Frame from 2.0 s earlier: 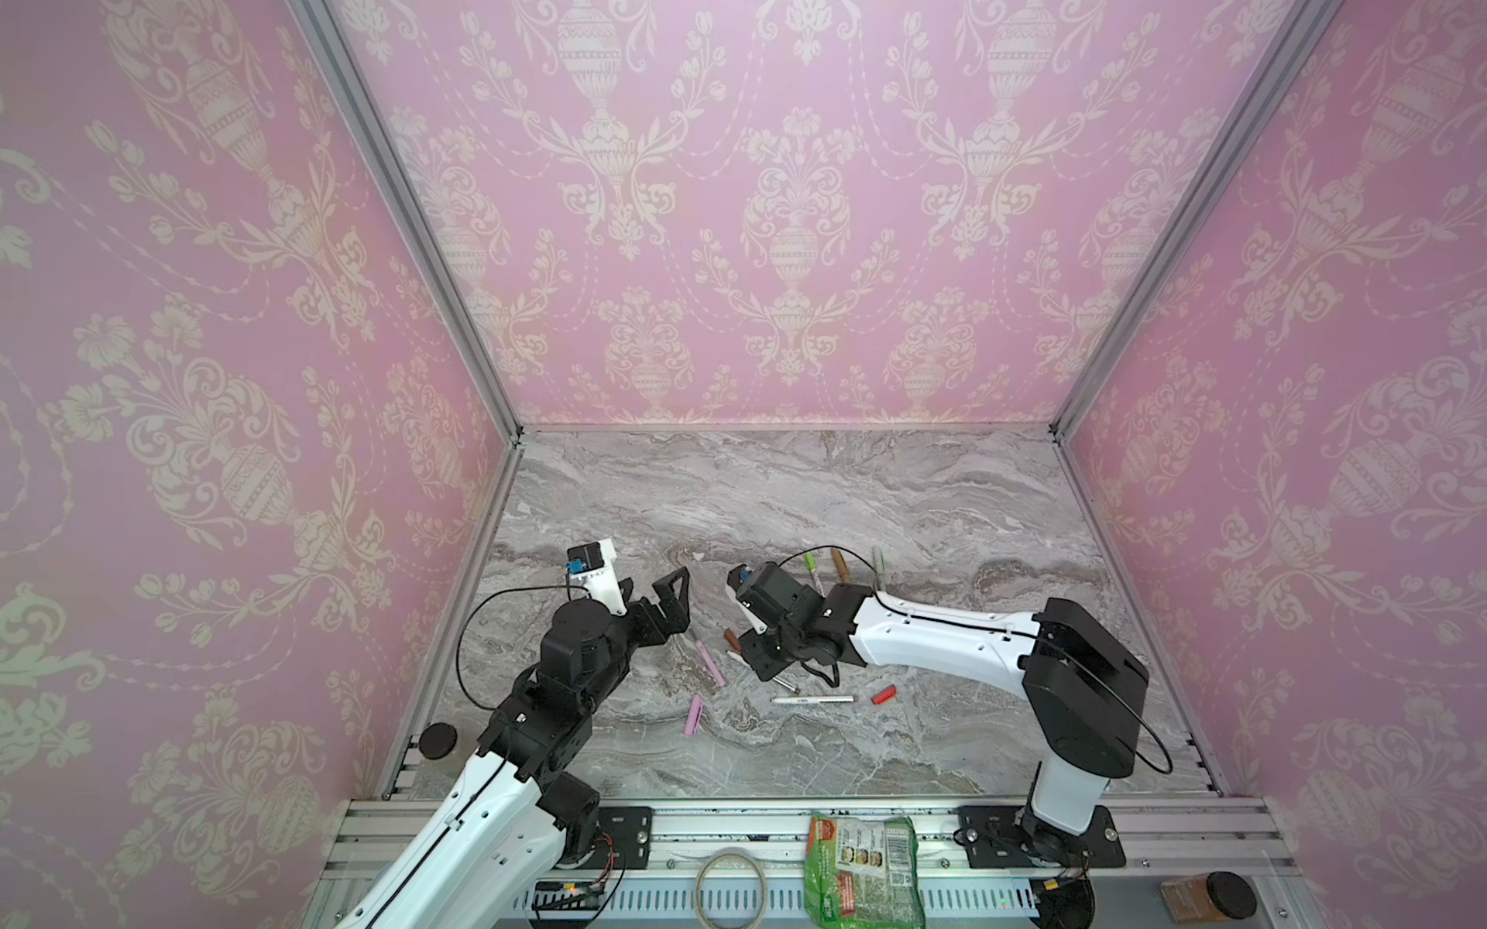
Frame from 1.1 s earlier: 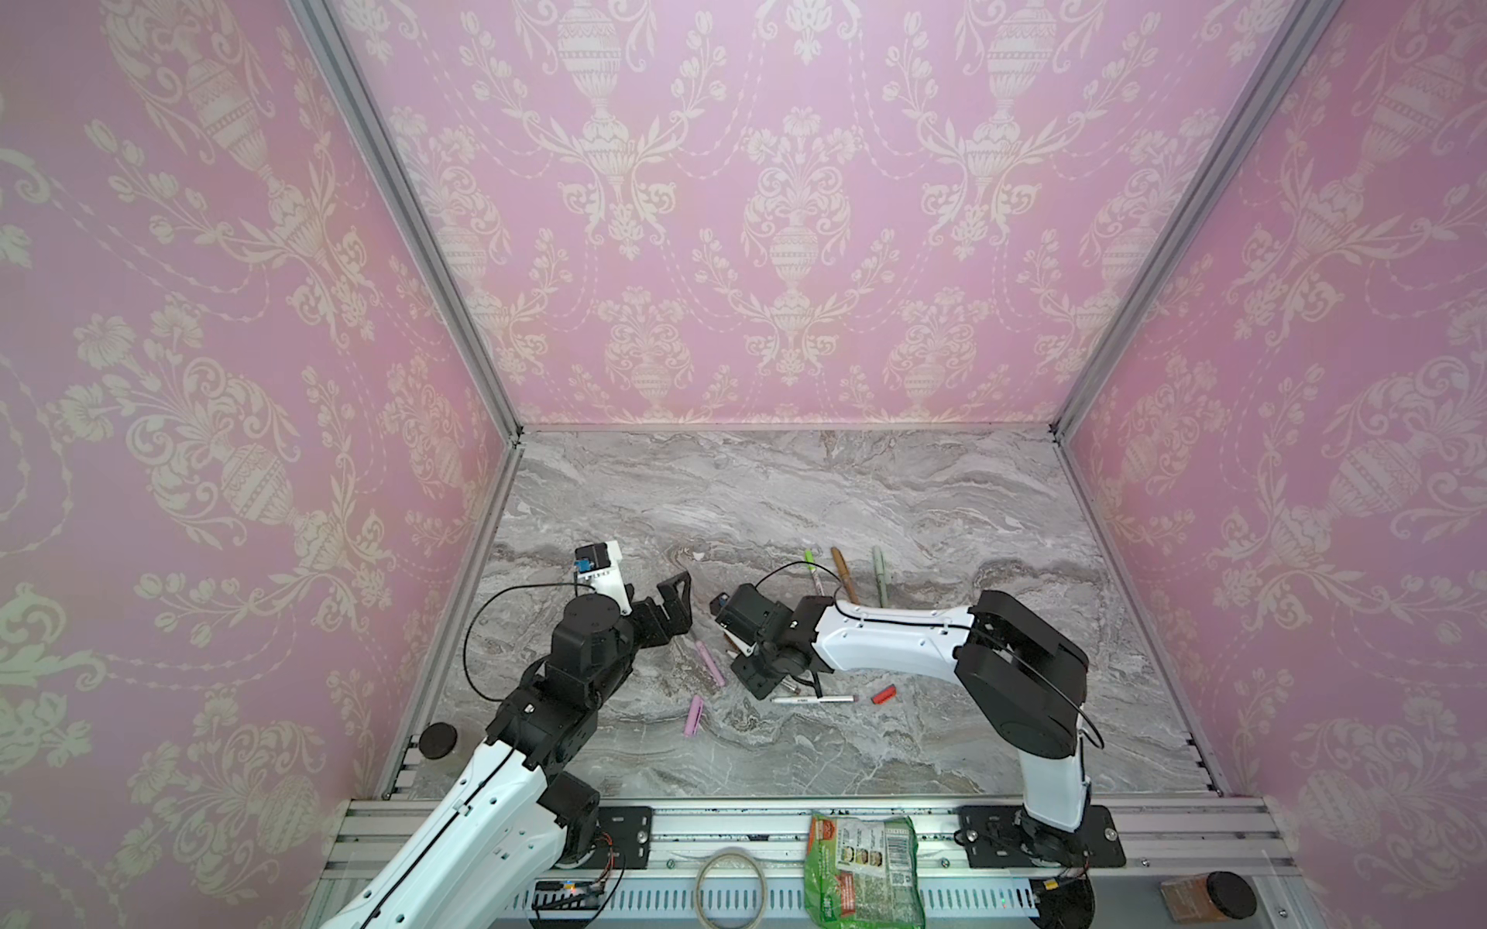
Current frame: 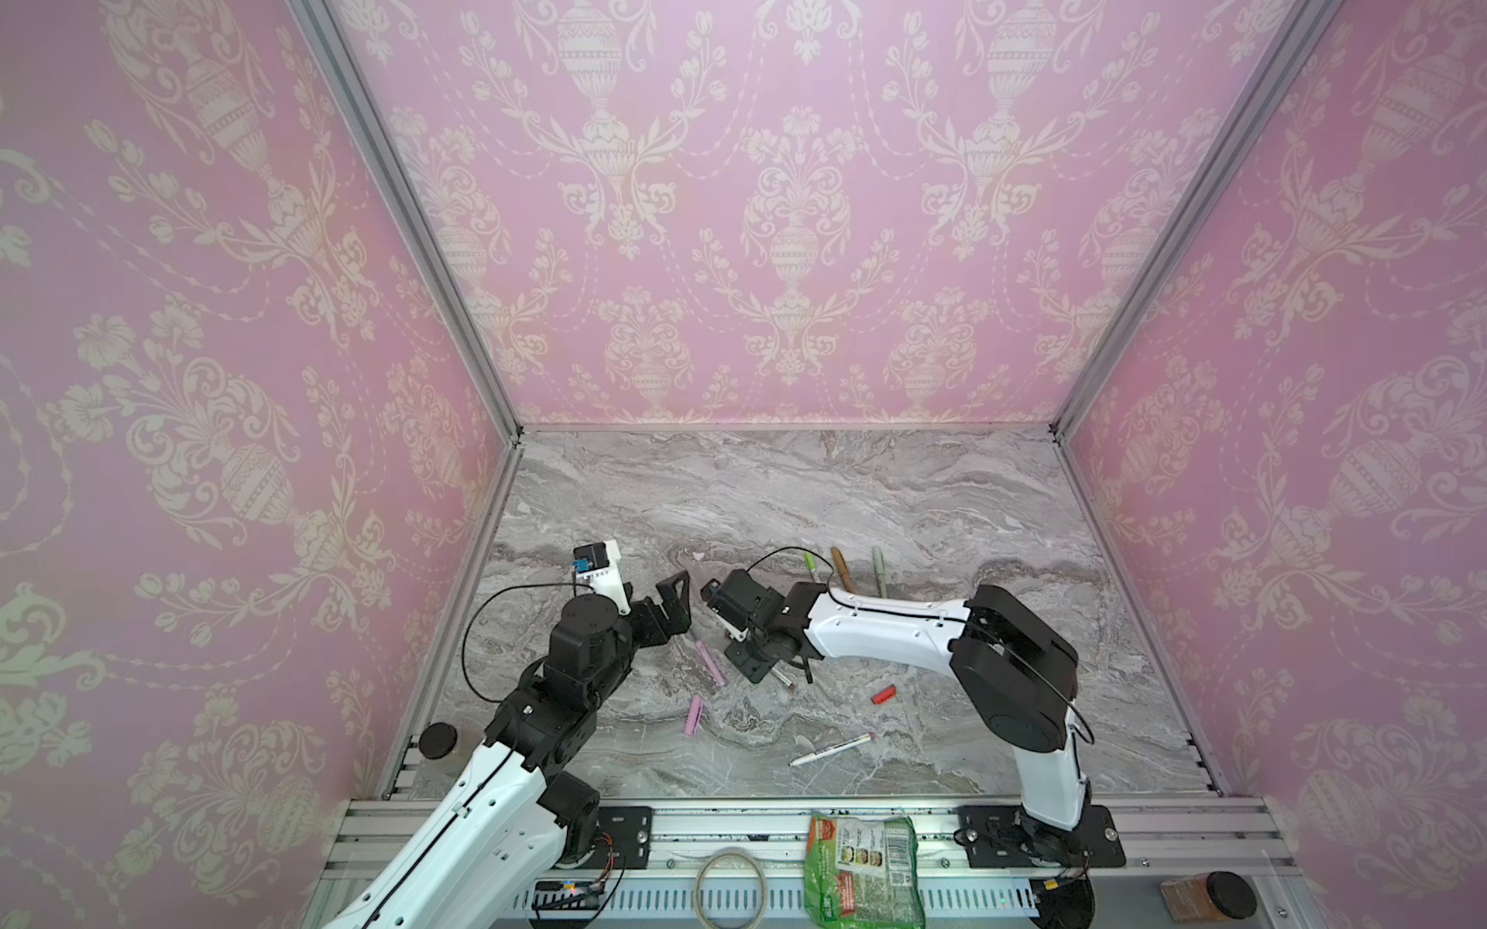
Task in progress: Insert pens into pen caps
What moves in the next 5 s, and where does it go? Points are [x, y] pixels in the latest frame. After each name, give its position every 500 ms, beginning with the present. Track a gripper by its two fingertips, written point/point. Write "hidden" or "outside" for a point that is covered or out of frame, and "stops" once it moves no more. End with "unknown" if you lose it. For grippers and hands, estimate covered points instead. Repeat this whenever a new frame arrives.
white pen with brown tip: [760, 667] [785, 613] [785, 596] [785, 582] [783, 576] [781, 576] [781, 574] [764, 570] [687, 567] [645, 568] [635, 571]
white pen with red tip: [832, 750] [841, 778] [848, 795] [853, 805] stops
robot's left gripper: [632, 587]/[687, 576] [662, 580]/[712, 578] [736, 602]/[774, 611] [761, 608]/[790, 618] [774, 602]/[793, 609] [782, 602]/[796, 607] [783, 599]/[788, 600] [770, 597]/[775, 599] [688, 589]/[694, 589] [640, 594]/[647, 593] [641, 596]/[648, 596]
robot's right gripper: [747, 650]/[750, 647] [775, 596]/[778, 595] [786, 568]/[788, 568] [779, 560]/[781, 561] [777, 556]/[780, 557] [777, 556]/[780, 557] [779, 555]/[781, 556] [778, 559]/[791, 561] [737, 589]/[755, 583] [728, 628]/[745, 618] [732, 639]/[746, 629]

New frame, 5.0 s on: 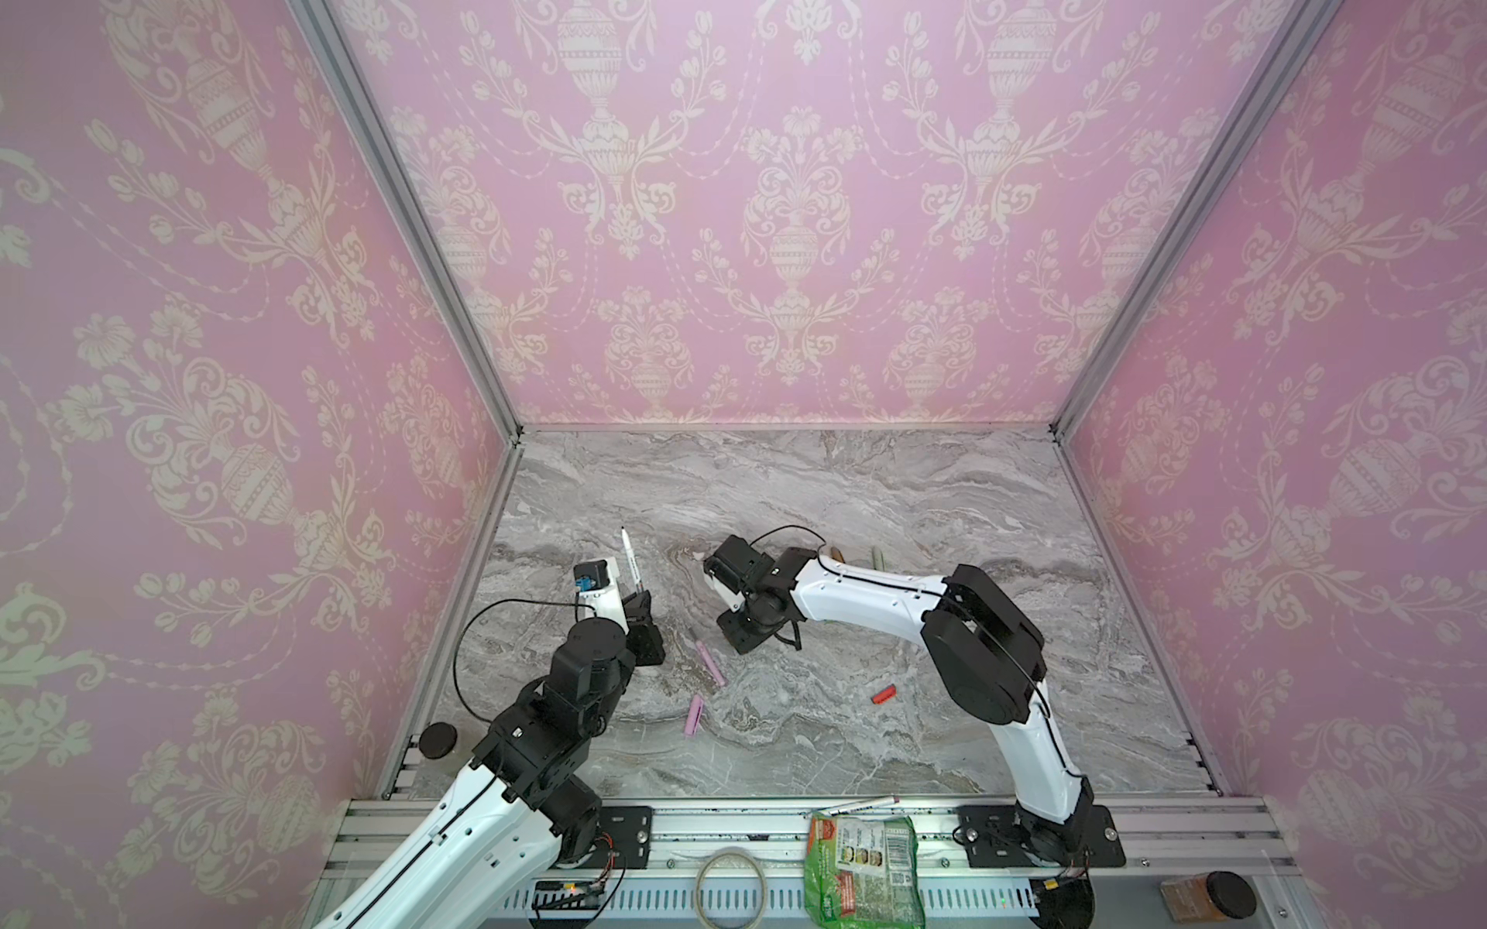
white pen with brown tip: [634, 571] [634, 571] [651, 569] [723, 586] [769, 597] stops
robot's left gripper: [642, 597]/[649, 596] [641, 596]/[648, 596] [656, 594]/[663, 594] [735, 614]/[741, 615] [764, 625]/[769, 627] stops
robot's right gripper: [733, 639]/[746, 630] [735, 635]/[739, 631] [744, 628]/[748, 626] [784, 560]/[788, 561] [784, 539]/[787, 541] stops

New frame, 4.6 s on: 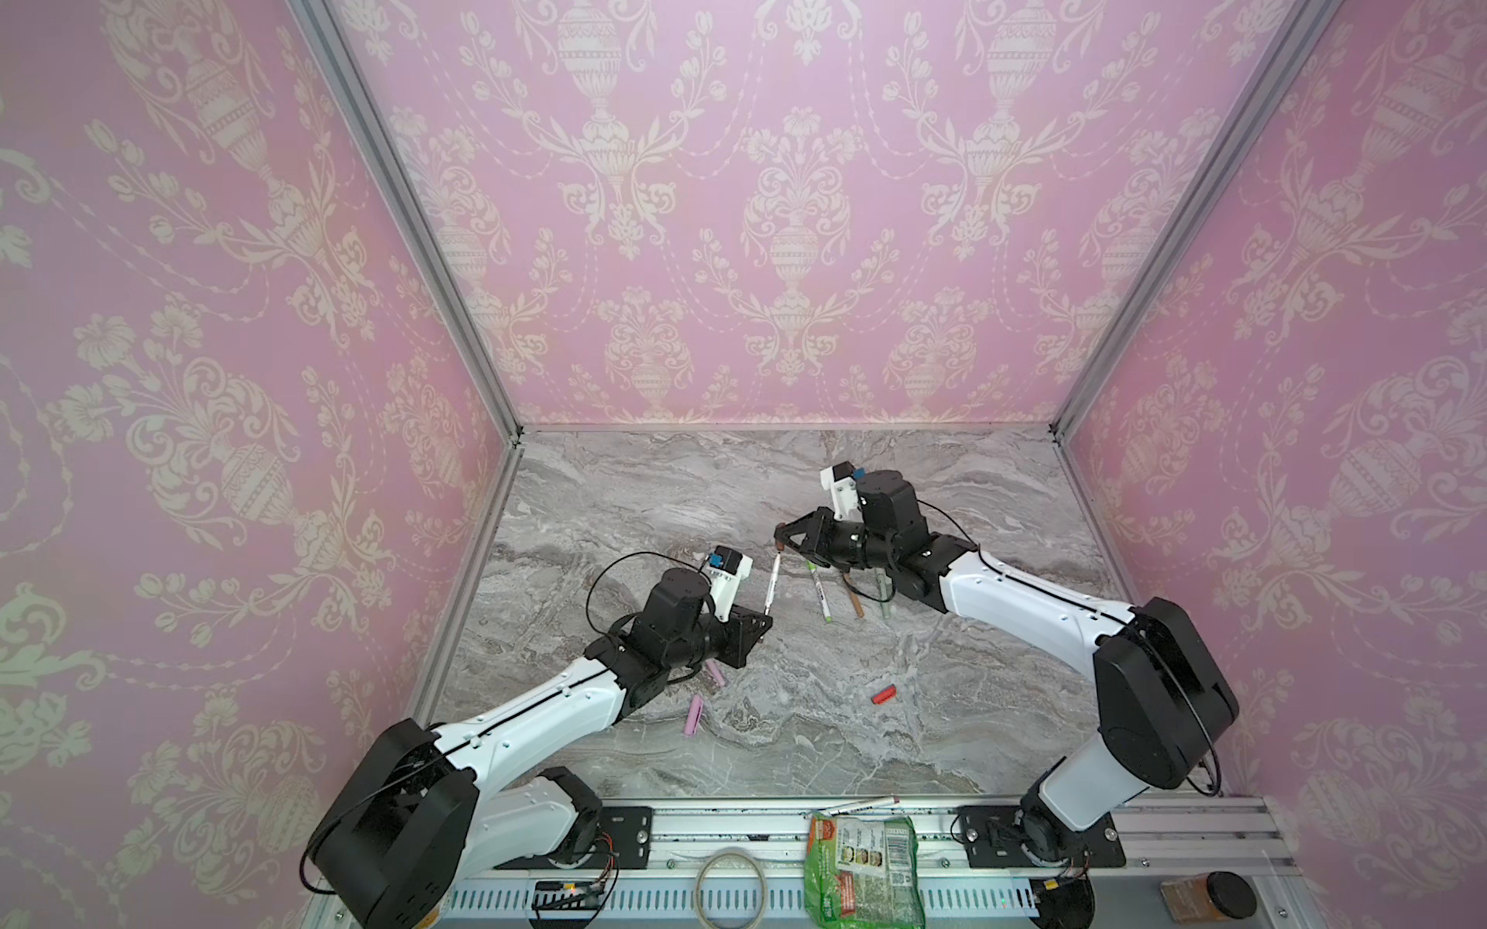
robot's left gripper: [766, 621]/[771, 623] [767, 619]/[772, 621] [767, 614]/[772, 616] [778, 598]/[783, 599] [770, 593]/[776, 594] [766, 590]/[771, 591] [771, 592]/[776, 593] [769, 590]/[773, 591] [754, 595]/[758, 596] [752, 596]/[757, 596] [771, 608]/[776, 606]
robot's right gripper: [777, 533]/[780, 535] [776, 535]/[779, 537] [774, 538]/[776, 540] [772, 527]/[775, 529] [769, 531]/[772, 532] [769, 534]/[771, 535] [773, 541]/[776, 542] [776, 532]/[778, 533] [783, 541]/[795, 543] [821, 572]/[836, 572] [828, 574]/[842, 574]

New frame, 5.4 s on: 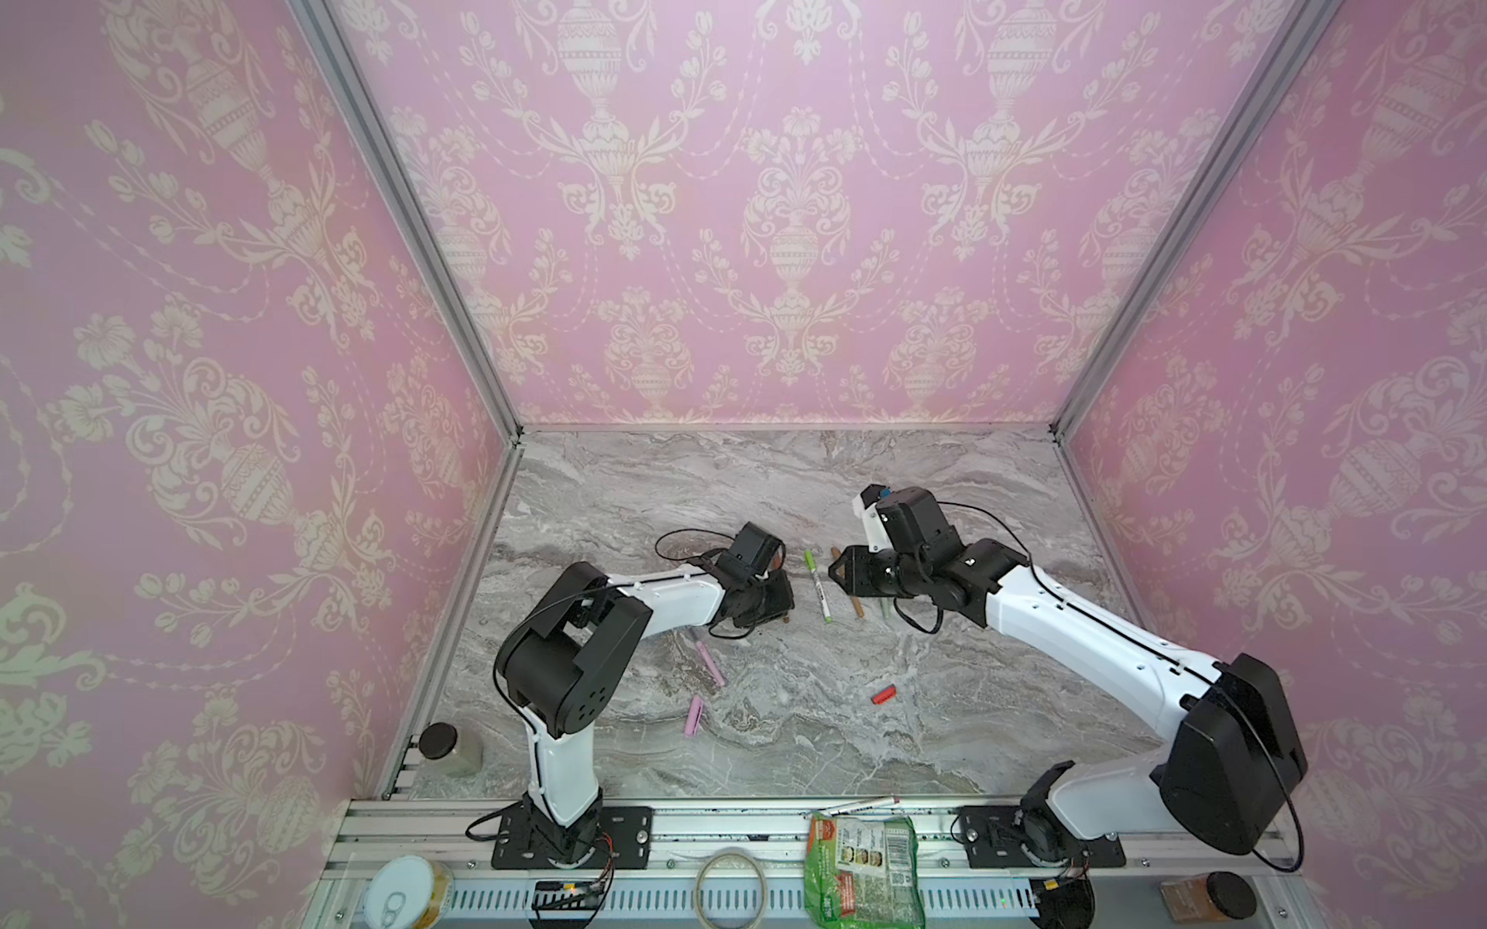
pink pen: [706, 660] [706, 660] [706, 660] [706, 660] [706, 660] [706, 660] [706, 660] [724, 639] [733, 576] [732, 553] [734, 554]
robot's left gripper: [783, 607]/[789, 605] [784, 608]/[798, 603] [765, 571]/[795, 563] [604, 562]/[664, 547] [554, 601]/[619, 584] [546, 607]/[613, 590] [548, 604]/[616, 589] [568, 601]/[633, 589] [690, 593]/[728, 589] [723, 582]/[748, 578] [742, 583]/[754, 581]
robot's right gripper: [831, 570]/[845, 571] [835, 569]/[849, 570] [832, 570]/[846, 570] [733, 628]/[751, 618] [689, 659]/[709, 643] [685, 649]/[699, 639] [694, 645]/[702, 640] [712, 630]/[716, 628] [730, 555]/[733, 556] stops

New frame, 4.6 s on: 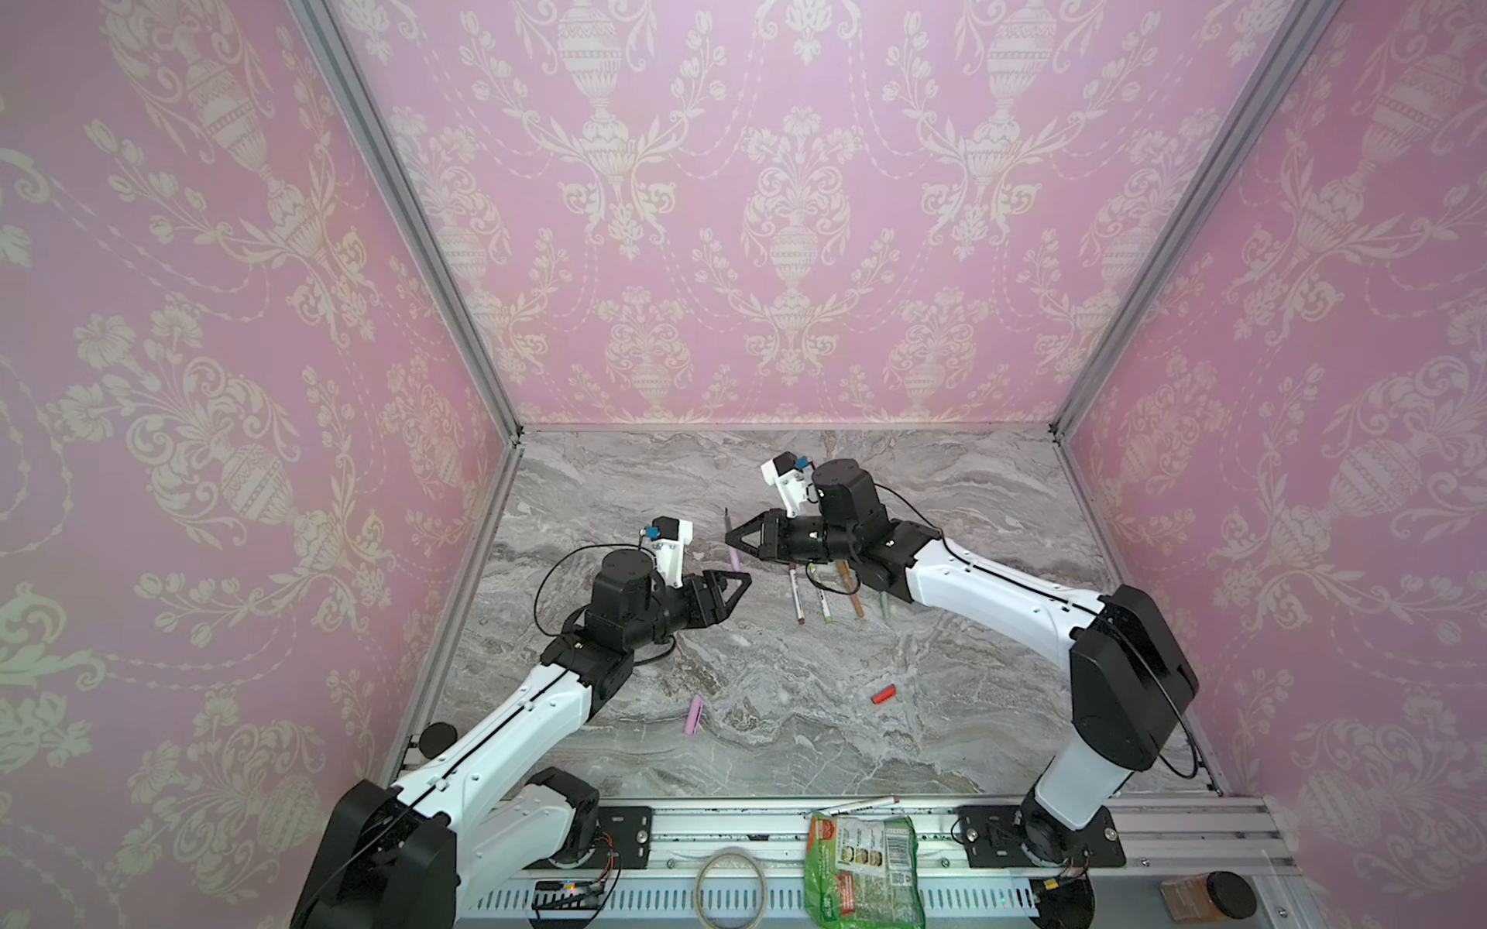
pink pen: [732, 550] [734, 555] [734, 557] [634, 555] [560, 577] [555, 578] [555, 578] [555, 578] [557, 578] [626, 579] [715, 589]
pink pen cap: [692, 715] [692, 715] [692, 715] [692, 715] hidden hidden hidden hidden hidden hidden [810, 542]
robot's left gripper: [726, 583]/[750, 580] [743, 582]/[753, 581] [741, 582]/[746, 581] [647, 578]/[654, 577] [573, 597]/[580, 594] [574, 599]/[581, 595] [574, 599]/[581, 595] [574, 599]/[581, 595] [574, 599]/[581, 596] [635, 592]/[641, 591] [741, 620]/[747, 622]
robot's right gripper: [728, 538]/[731, 538] [731, 547]/[734, 547] [730, 549]/[734, 550] [720, 591]/[743, 586] [688, 708]/[712, 683] [681, 718]/[705, 691] [684, 717]/[699, 700] [694, 715]/[701, 706] [695, 714]/[701, 707] [750, 606]/[756, 605] [823, 517]/[826, 520]

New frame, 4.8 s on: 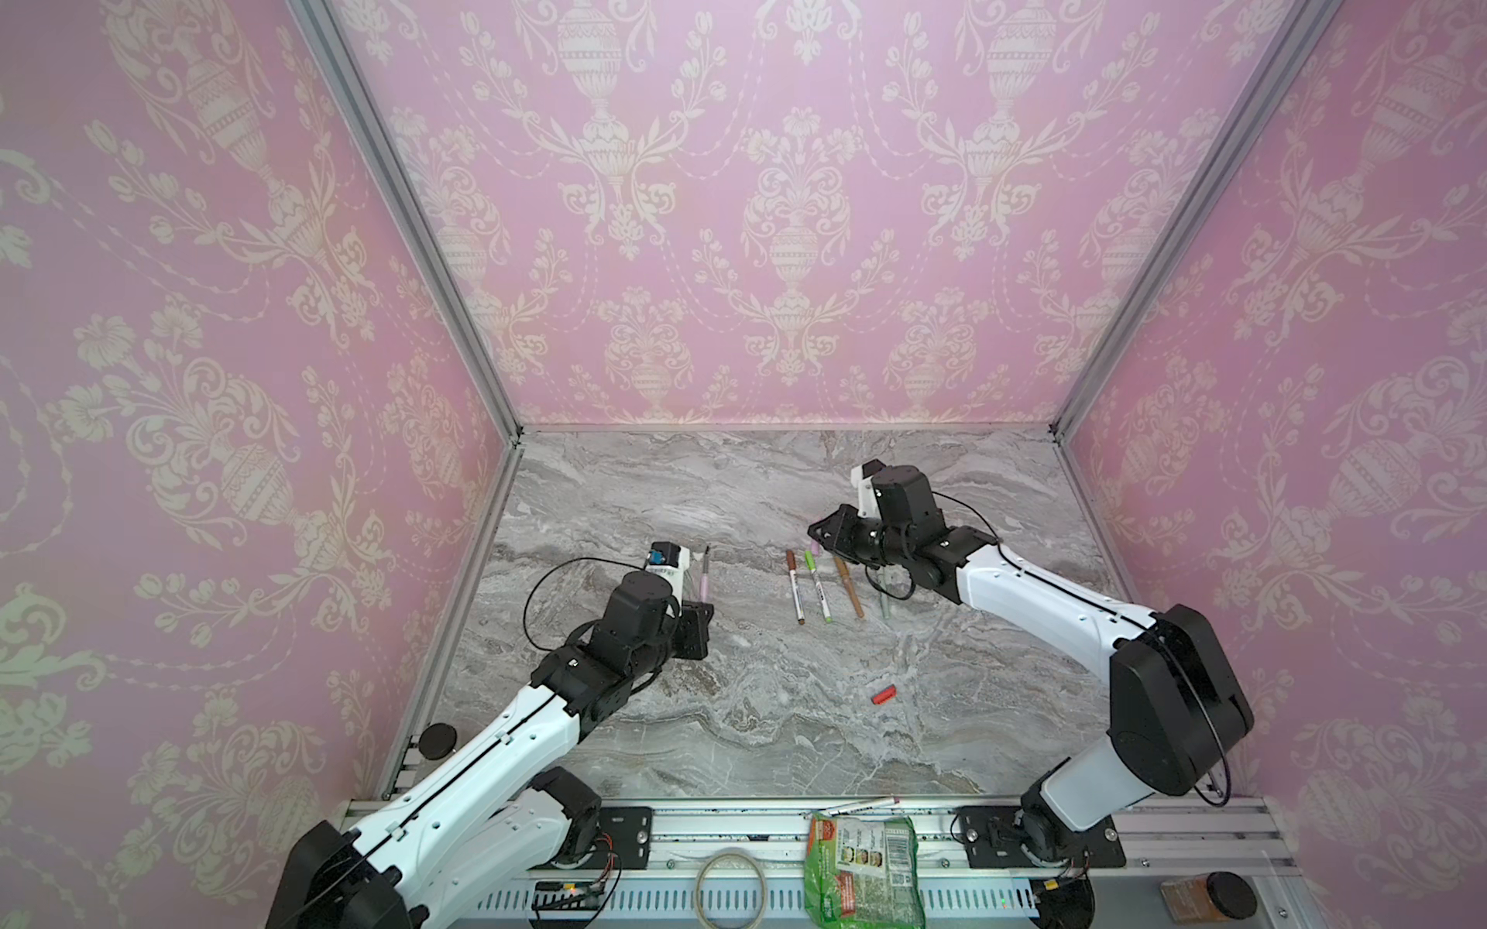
pink pen: [704, 588] [731, 591] [758, 595] [773, 596] [771, 596] [769, 595] [769, 589] [768, 585] [765, 580] stops
pink pen cap: [815, 541] [803, 544] [791, 547] [781, 549] [778, 551] [774, 553] stops
robot's left gripper: [706, 610]/[712, 610] [764, 627]/[769, 628] [771, 621]/[776, 623] [771, 621]/[776, 623] [769, 619]/[774, 621] [767, 617]/[772, 619] [772, 611]/[778, 612] [770, 606]/[776, 607] [766, 600]/[771, 601] [757, 586]/[763, 587] [757, 592]/[762, 593]
robot's right gripper: [810, 530]/[814, 532] [807, 513]/[810, 516] [780, 537]/[784, 539] [778, 532]/[781, 534] [777, 532]/[780, 534] [770, 538]/[773, 540] stops

